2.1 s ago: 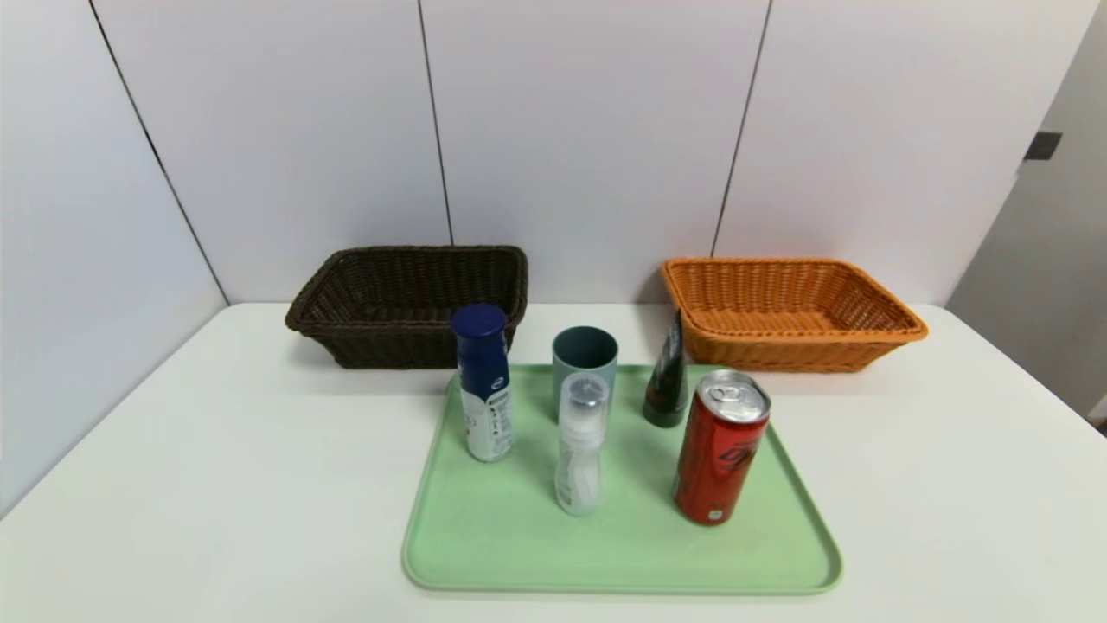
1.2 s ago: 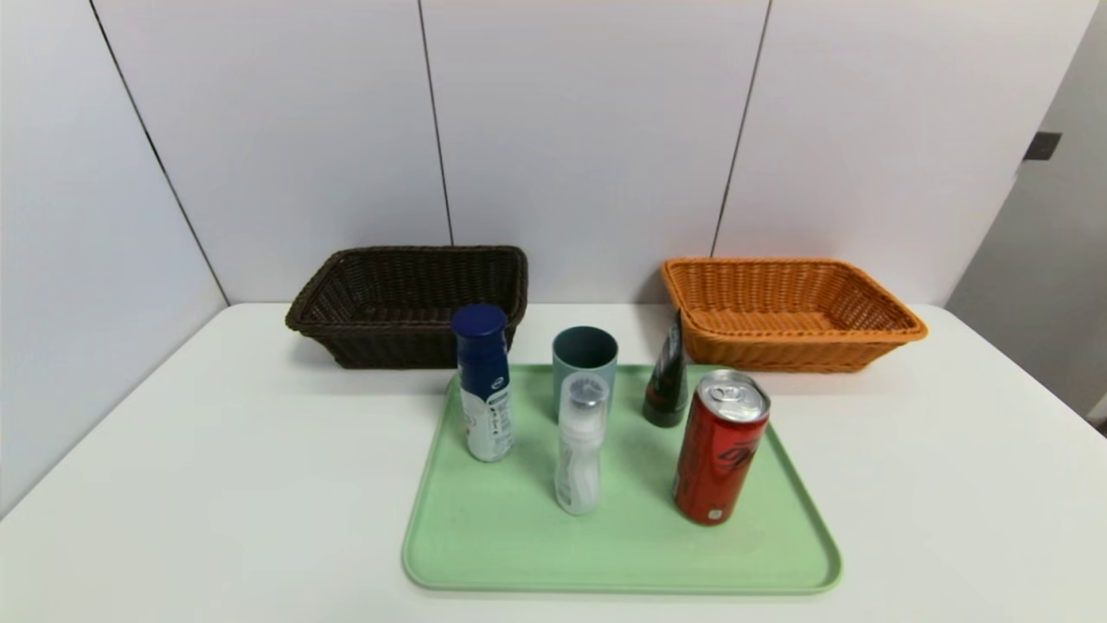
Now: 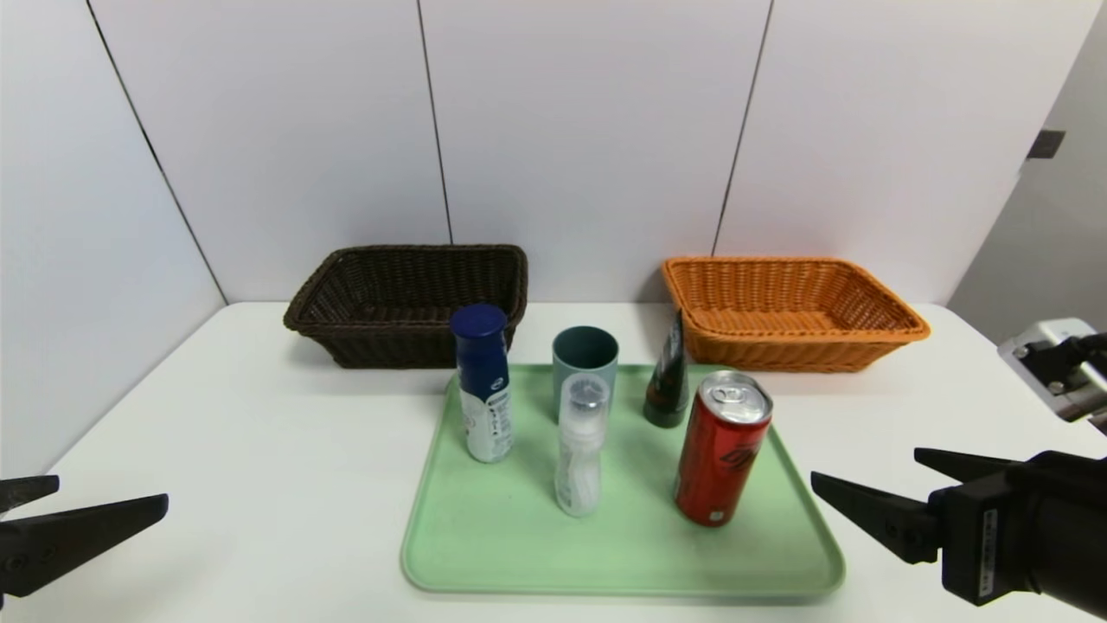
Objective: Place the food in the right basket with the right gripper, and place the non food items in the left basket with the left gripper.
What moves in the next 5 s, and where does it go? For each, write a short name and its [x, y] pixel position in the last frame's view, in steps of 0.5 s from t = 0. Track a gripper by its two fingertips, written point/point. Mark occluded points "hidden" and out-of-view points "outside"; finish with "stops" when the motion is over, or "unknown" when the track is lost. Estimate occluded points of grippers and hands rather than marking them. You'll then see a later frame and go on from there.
red soda can: [720, 448] [720, 448] [720, 448] [720, 448] [720, 448] [720, 448] [720, 448] [720, 448] [717, 450] [738, 439] [837, 289]
robot's left gripper: [36, 493]/[146, 501] [48, 483]/[158, 498] [41, 474]/[155, 481] [39, 469]/[153, 477] [30, 481]/[144, 492] [21, 489]/[134, 501] [20, 489]/[133, 502] [22, 492]/[134, 505] [24, 493]/[137, 506] [25, 491]/[137, 504] [33, 467]/[141, 479]
robot's right gripper: [830, 478]/[933, 456] [775, 562]/[858, 492] [731, 574]/[810, 496] [728, 532]/[816, 475] [694, 486]/[784, 445] [667, 473]/[754, 437] [669, 442]/[756, 415] [661, 447]/[746, 421] [674, 443]/[720, 428] [684, 436]/[729, 421] [751, 317]/[800, 313]

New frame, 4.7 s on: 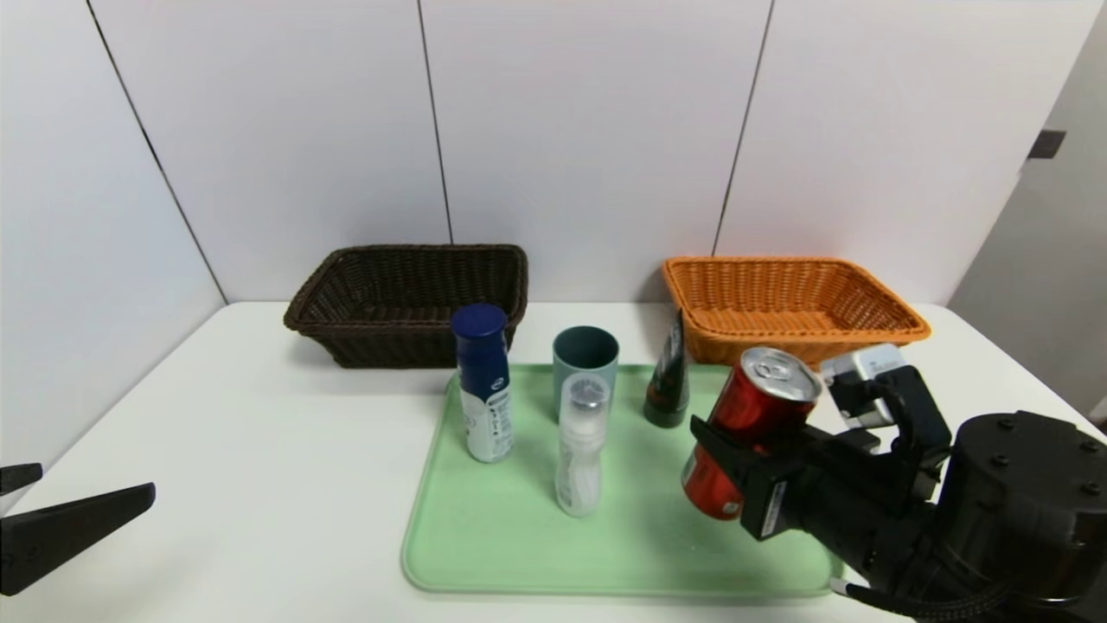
red soda can: [751, 433] [880, 217] [906, 142] [869, 184] [849, 226] [836, 255] [829, 266] [824, 275] stops
robot's left gripper: [24, 483]/[137, 495] [37, 466]/[145, 478] [49, 461]/[155, 475] [51, 455]/[157, 468] [55, 453]/[162, 465] [58, 454]/[164, 466] [59, 454]/[165, 466] [59, 454]/[165, 466] [48, 429]/[154, 439] [18, 444]/[120, 458] [63, 378]/[157, 392]
robot's right gripper: [700, 428]/[746, 414] [806, 225]/[856, 227] [873, 137]/[921, 144] [842, 165]/[885, 169] [828, 217]/[868, 221] [816, 246]/[853, 249] [811, 254]/[848, 256] [802, 263]/[851, 266] [808, 238]/[872, 239] [862, 189]/[947, 189] [980, 145]/[1087, 154]

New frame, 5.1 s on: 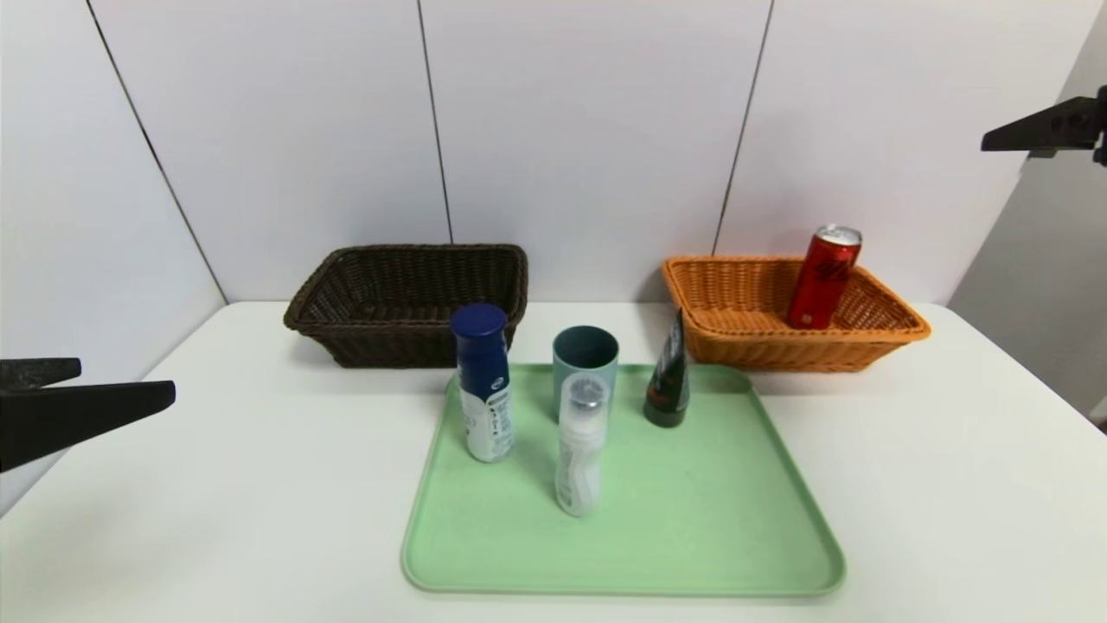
robot's left gripper: [66, 374]/[160, 390] [156, 329]/[269, 321] [300, 435]/[397, 480] [397, 481]/[470, 593] [481, 448]/[562, 537] [511, 454]/[592, 529] [532, 441]/[613, 506] [551, 434]/[632, 493] [560, 429]/[641, 486] [567, 425]/[647, 481] [587, 431]/[626, 458]
robot's right gripper: [996, 142]/[1104, 153] [1062, 164]/outside [1079, 201]/outside [1070, 230]/outside [949, 230]/[1064, 220] [928, 267]/[1045, 254] [922, 280]/[1038, 266] [922, 283]/[1038, 269] [920, 294]/[1036, 279] [921, 304]/[1037, 289] [923, 314]/[1039, 298]

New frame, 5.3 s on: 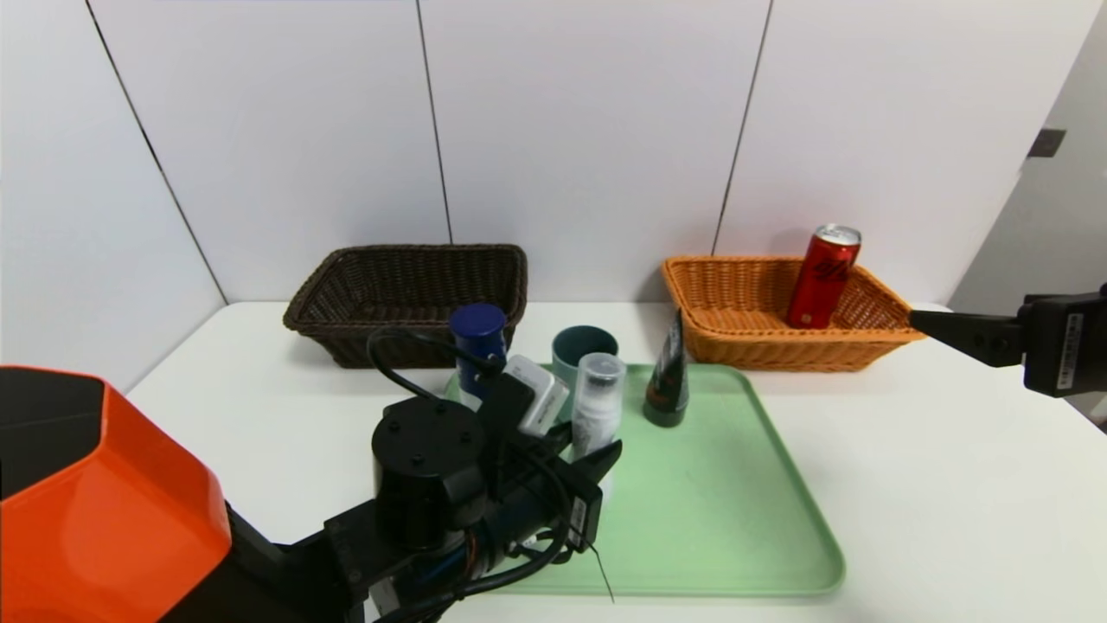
white roll-on bottle: [595, 429] [610, 415] [550, 135] [274, 56] [330, 175] [360, 237] [371, 264] [378, 272] stops
robot's left gripper: [593, 432]/[617, 448] [606, 415]/[633, 434] [592, 199]/[635, 198] [271, 29]/[299, 13] [318, 174]/[343, 170] [360, 243]/[380, 241] [368, 271]/[387, 270] [366, 278]/[395, 277] [345, 254]/[398, 251] [255, 187]/[339, 180] [132, 310]/[248, 304]
robot's right gripper: [927, 321]/[1043, 305] [937, 326]/[1054, 311] [940, 328]/[1056, 312] [937, 329]/[1052, 313] [936, 328]/[1051, 313] [930, 327]/[1044, 313] [931, 330]/[1044, 316] [932, 332]/[1046, 317] [936, 337]/[1050, 322] [940, 320]/[1055, 310] [804, 335]/[913, 329]

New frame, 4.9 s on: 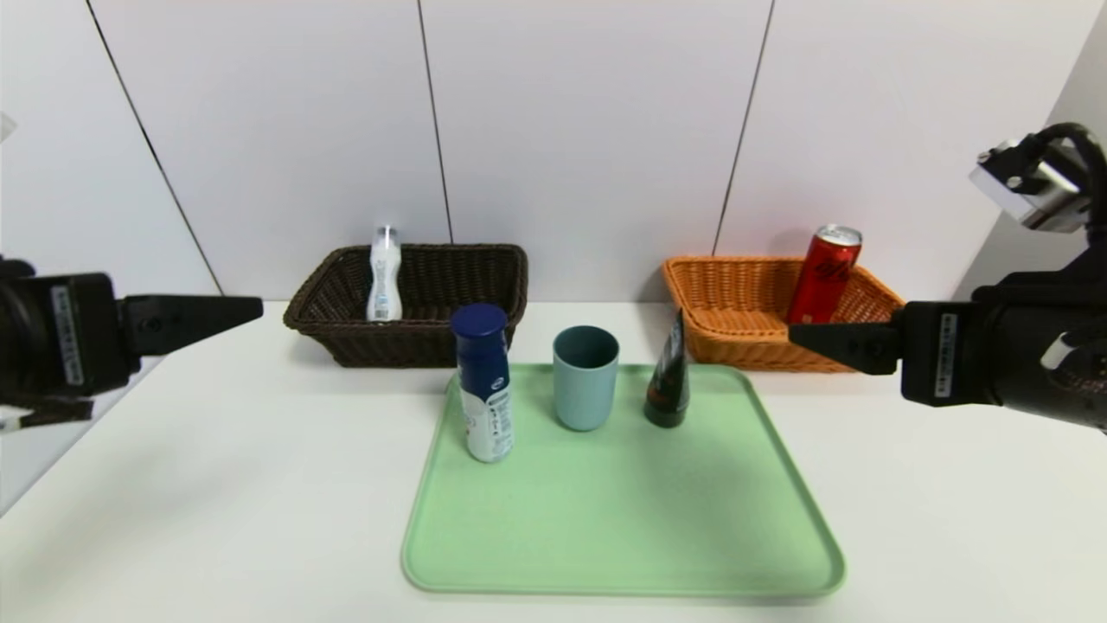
robot's left gripper: [157, 287]/[268, 280] [17, 438]/[135, 448] outside/[82, 504] outside/[60, 515] outside/[64, 506] outside/[55, 495] outside/[48, 477] outside/[43, 465] outside/[47, 454] outside/[54, 446] outside/[60, 450]
robot's right gripper: [824, 326]/[933, 321] [737, 403]/[842, 385] [577, 411]/[684, 371] [464, 486]/[576, 416] [433, 498]/[540, 432] [436, 475]/[535, 420] [436, 447]/[529, 402] [437, 423]/[526, 386] [432, 409]/[519, 375] [458, 394]/[516, 372] [454, 383]/[493, 368]

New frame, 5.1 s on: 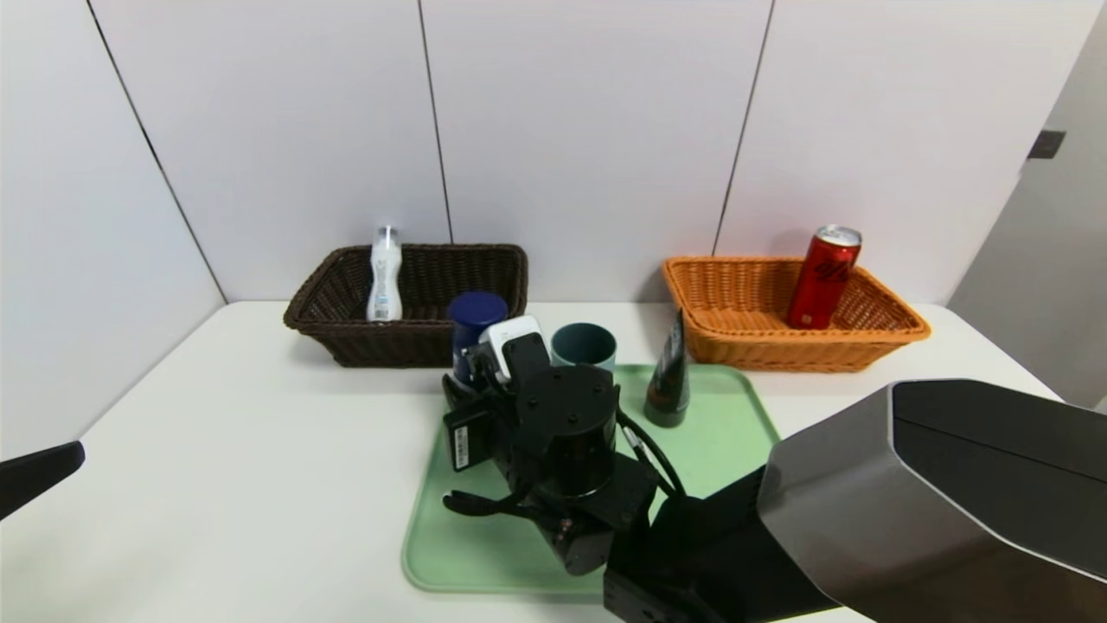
blue and white drink bottle: [481, 372] [497, 267] [602, 172] [752, 167] [769, 212] [755, 225] [743, 237] [736, 251] [732, 262] stops
robot's left gripper: outside/[60, 450] outside/[63, 458] outside/[71, 466] outside/[77, 470] outside/[76, 470] outside/[71, 470] outside/[72, 472] outside/[75, 483] outside/[75, 483] outside/[74, 483] outside/[81, 429]
robot's right gripper: [453, 381]/[493, 366] [423, 361]/[470, 344] [542, 151]/[589, 149] [719, 171]/[756, 174] [747, 215]/[782, 217] [735, 225]/[768, 225] [725, 235]/[756, 234] [718, 251]/[748, 251] [715, 261]/[745, 260] [707, 248]/[759, 246] [739, 171]/[810, 170]

